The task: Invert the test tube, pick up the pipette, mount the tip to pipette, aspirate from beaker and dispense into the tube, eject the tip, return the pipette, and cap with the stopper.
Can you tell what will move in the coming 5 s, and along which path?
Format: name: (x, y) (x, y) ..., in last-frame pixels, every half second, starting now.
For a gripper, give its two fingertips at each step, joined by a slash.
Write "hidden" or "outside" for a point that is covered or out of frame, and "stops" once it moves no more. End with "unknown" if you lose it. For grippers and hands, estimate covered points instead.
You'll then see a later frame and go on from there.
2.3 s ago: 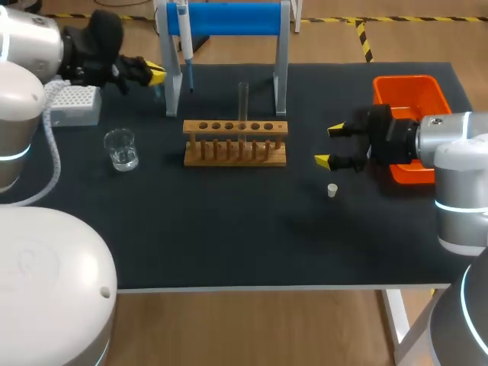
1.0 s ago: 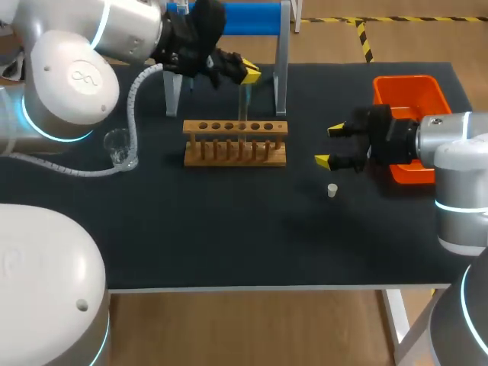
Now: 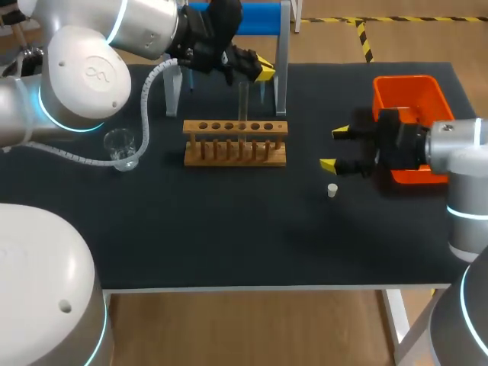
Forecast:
translucent blue pipette tip: (263, 85) (263, 85) (263, 85) (263, 85) (263, 85) (263, 85) (263, 85) (263, 85) (263, 85) (263, 85) (283, 93)
robot's right gripper: (318, 162)/(329, 136) (340, 169)/(346, 138) (347, 148)/(347, 117) (313, 126)/(307, 96) (284, 107)/(279, 77) (266, 98)/(262, 71) (256, 93)/(252, 71) (252, 90)/(249, 76) (250, 89)/(247, 79) (249, 86)/(249, 84) (261, 90)/(261, 88)

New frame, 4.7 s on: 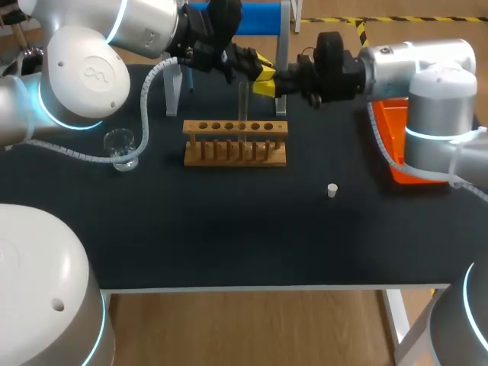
translucent blue pipette tip: (264, 85) (297, 99) (315, 108) (327, 114) (347, 126) (371, 142) (375, 149) (379, 156) stops
robot's left gripper: (272, 68)/(274, 72) (268, 58)/(278, 84) (267, 57)/(279, 86) (267, 57)/(279, 86) (267, 57)/(279, 86) (267, 57)/(279, 86) (267, 57)/(279, 86) (267, 57)/(279, 86) (241, 50)/(257, 76) (175, 43)/(202, 61) (165, 54)/(199, 64)
robot's right gripper: (250, 86)/(250, 84) (278, 98)/(277, 96) (310, 114)/(309, 112) (310, 114)/(309, 112) (335, 129)/(334, 127) (362, 146)/(361, 144) (367, 158)/(367, 156) stops

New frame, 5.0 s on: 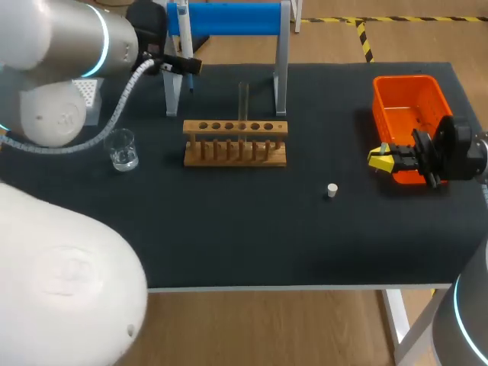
robot's left gripper: (165, 54)/(199, 64) (165, 51)/(200, 60) (162, 39)/(197, 46) (174, 32)/(207, 38) (179, 31)/(212, 36) (177, 27)/(211, 31) (175, 25)/(211, 27) (174, 27)/(209, 24) (176, 27)/(212, 23) (172, 27)/(207, 24) (171, 26)/(207, 23)

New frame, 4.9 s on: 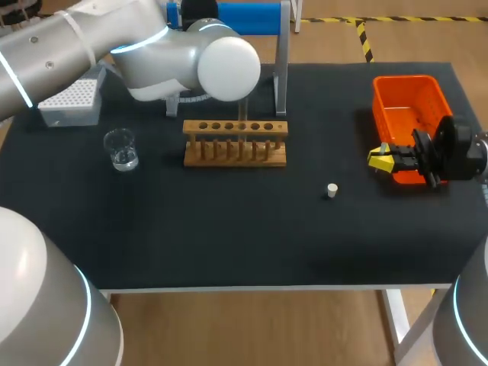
robot's left gripper: (172, 26)/(208, 24) (168, 25)/(200, 22) (172, 22)/(194, 21) (174, 22)/(193, 21) (174, 21)/(194, 20) (174, 22)/(193, 21) (175, 23)/(192, 22) (178, 23)/(190, 22) (178, 10)/(187, 10) outside outside

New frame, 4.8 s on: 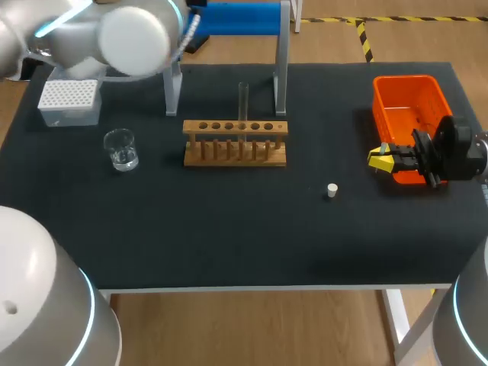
white and blue pipette: hidden hidden (151, 2) (146, 1) (150, 1) (166, 5) (181, 11) (181, 10) (194, 20) (218, 28) (243, 36)
robot's left gripper: outside outside outside outside outside outside outside outside outside/(202, 2) (222, 13)/(224, 20) (248, 12)/(251, 19)

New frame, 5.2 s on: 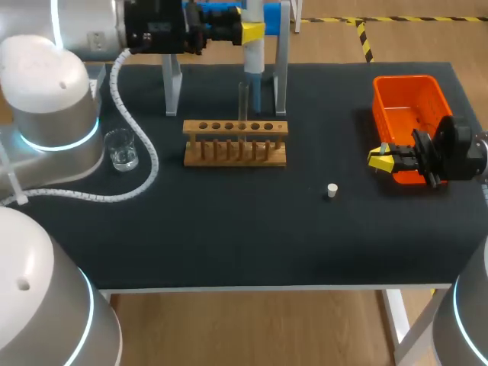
translucent blue pipette tip: (380, 158) (380, 158) (380, 158) (380, 158) (380, 158) (380, 158) (377, 156) (357, 149) (319, 139) (292, 132) (279, 130)
white and blue pipette: (253, 39) (261, 41) (269, 42) (271, 45) (276, 43) stops
robot's left gripper: (262, 19)/(265, 26) (278, 26)/(280, 33) (278, 21)/(281, 29) (279, 24)/(282, 32) (286, 22)/(289, 30) stops
robot's right gripper: (367, 159)/(366, 157) (367, 159)/(366, 157) (367, 159)/(366, 157) (367, 159)/(366, 157) (367, 159)/(366, 157) (367, 159)/(366, 157) (367, 159)/(366, 157) (343, 150)/(343, 148) (306, 140)/(306, 138) (277, 134)/(277, 132) (262, 132)/(261, 130)

